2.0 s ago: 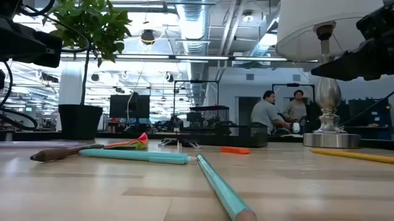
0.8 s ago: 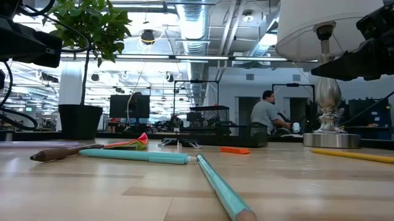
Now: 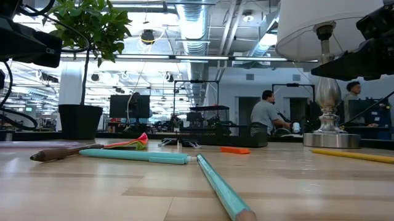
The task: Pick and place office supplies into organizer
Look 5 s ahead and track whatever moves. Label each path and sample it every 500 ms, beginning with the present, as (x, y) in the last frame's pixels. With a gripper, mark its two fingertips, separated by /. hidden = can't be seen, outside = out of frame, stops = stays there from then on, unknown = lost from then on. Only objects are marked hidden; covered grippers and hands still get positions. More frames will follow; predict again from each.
robot's left gripper: (42, 50)/(42, 50) (42, 51)/(42, 51) (42, 50)/(42, 50) (42, 50)/(42, 50) (42, 50)/(42, 50) (46, 51)/(46, 51) (42, 43)/(42, 43) (48, 11)/(48, 11) (62, 18)/(62, 18) (63, 36)/(63, 36) (68, 6)/(63, 1)
robot's right gripper: (319, 71)/(311, 73) (318, 71)/(311, 73) (318, 71)/(311, 73) (318, 71)/(311, 73) (319, 71)/(311, 73) (319, 71)/(311, 73) (319, 71)/(311, 73) (318, 70)/(311, 73) (316, 34)/(309, 46) (312, 12)/(307, 30) (296, 2)/(289, 24)

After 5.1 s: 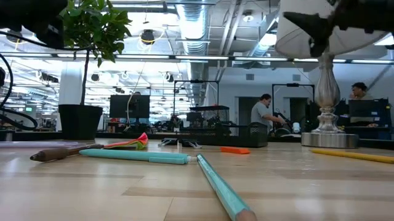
orange eraser: (235, 150) (235, 150) (235, 150) (235, 150) (235, 150) (228, 136) (220, 118) (213, 109) (207, 112) (210, 125) hidden
teal wooden pencil: (225, 191) (225, 191) (225, 191) (224, 191) (224, 191) (224, 191) (223, 191) (221, 191) (217, 191) stops
robot's left gripper: outside outside (65, 3)/outside (64, 8)/outside (63, 21)/(50, 11) (63, 24)/(50, 14) (67, 22)/(55, 12) (67, 19)/(56, 8) (67, 18)/(55, 7) (67, 18)/(54, 7) (64, 16)/(51, 5)
robot's right gripper: outside/(282, 13) (220, 43)/(230, 62) (216, 115)/(233, 120) (224, 146)/(241, 148) (225, 159)/(243, 158) (228, 162)/(240, 160) (216, 136)/(220, 136) (196, 99)/(200, 99) (197, 113)/(200, 112) (199, 128)/(202, 127) (194, 128)/(204, 125)

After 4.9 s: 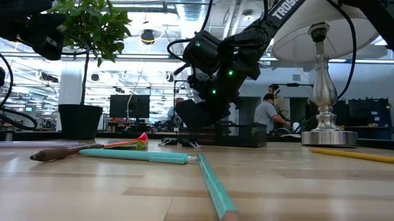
robot's left gripper: (64, 16)/(51, 5) (64, 13)/(51, 2) (78, 27)/(70, 18) (111, 27)/(109, 20) (150, 84)/(155, 82) (170, 126)/(177, 127) (163, 133)/(177, 133) (165, 133)/(179, 132) (163, 135)/(178, 133) (167, 145)/(182, 145) (165, 147)/(178, 148)
robot's right gripper: (195, 128)/(204, 125) (187, 113)/(196, 110) (191, 46)/(199, 52) (214, 31)/(223, 40) (220, 36)/(229, 44) (233, 38)/(240, 45) (242, 32)/(247, 41) stops

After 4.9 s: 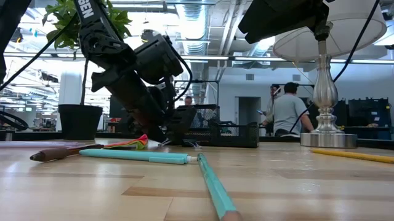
black binder clip: (170, 142) (163, 134) (180, 94) (190, 109) (190, 119) (192, 129) hidden hidden hidden hidden hidden
robot's left gripper: (165, 147)/(179, 148) (171, 134)/(180, 134) (191, 98)/(199, 96) (193, 114)/(200, 115) (193, 118)/(198, 120) (189, 119)/(196, 123) (204, 93)/(211, 93) (182, 77)/(187, 79) (174, 78)/(179, 80) (171, 80)/(175, 83) (170, 81)/(174, 84)
robot's right gripper: (242, 32)/(247, 41) (242, 32)/(247, 41) (242, 31)/(248, 41) (241, 31)/(247, 40) (241, 31)/(247, 40) (241, 31)/(247, 40) (236, 50)/(242, 58) (192, 114)/(208, 115) (186, 116)/(203, 119) (178, 141)/(193, 143) (184, 141)/(196, 141)

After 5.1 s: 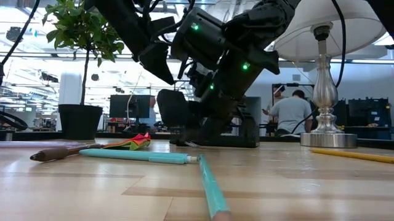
black binder clip: (188, 144) (189, 144) (189, 144) (189, 143) (188, 142) (188, 142) (188, 141) (192, 126) (197, 107) (199, 116) (201, 126)
robot's left gripper: (170, 81)/(174, 84) (169, 82)/(173, 85) (167, 83)/(171, 87) (167, 83)/(170, 87) (165, 85)/(168, 89) (165, 85)/(168, 89) (165, 85)/(168, 89) (164, 84)/(167, 87) (162, 61)/(167, 61) (158, 40)/(163, 38) (158, 35)/(163, 32)
robot's right gripper: (185, 138)/(197, 138) (181, 145)/(194, 145) (181, 146)/(195, 146) (182, 141)/(201, 140) (178, 135)/(196, 137) (178, 141)/(196, 143) (179, 140)/(191, 141) (179, 124)/(190, 124) (190, 111)/(201, 110) (196, 116)/(204, 110) (196, 118)/(202, 112)

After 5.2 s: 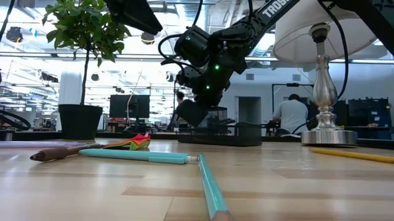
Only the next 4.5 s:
multicolored sticky note pad: (129, 143) (129, 143) (129, 143) (129, 143) (129, 143) (129, 143) (129, 142) (131, 142) (135, 141) (180, 123)
robot's left gripper: (158, 34)/(162, 31) (158, 35)/(163, 31) (136, 56)/(136, 52) (122, 112)/(115, 115) (132, 133)/(130, 144) (131, 134)/(129, 144) (130, 138)/(129, 148) (136, 135)/(139, 144) (138, 150)/(139, 152) (182, 120)/(182, 120)
robot's right gripper: (193, 118)/(201, 110) (190, 117)/(197, 108) (209, 73)/(217, 69) (236, 39)/(244, 47) (252, 18)/(260, 30) (250, 20)/(258, 31) (251, 20)/(258, 31) (252, 18)/(259, 30) (256, 15)/(262, 27) (255, 15)/(262, 27)

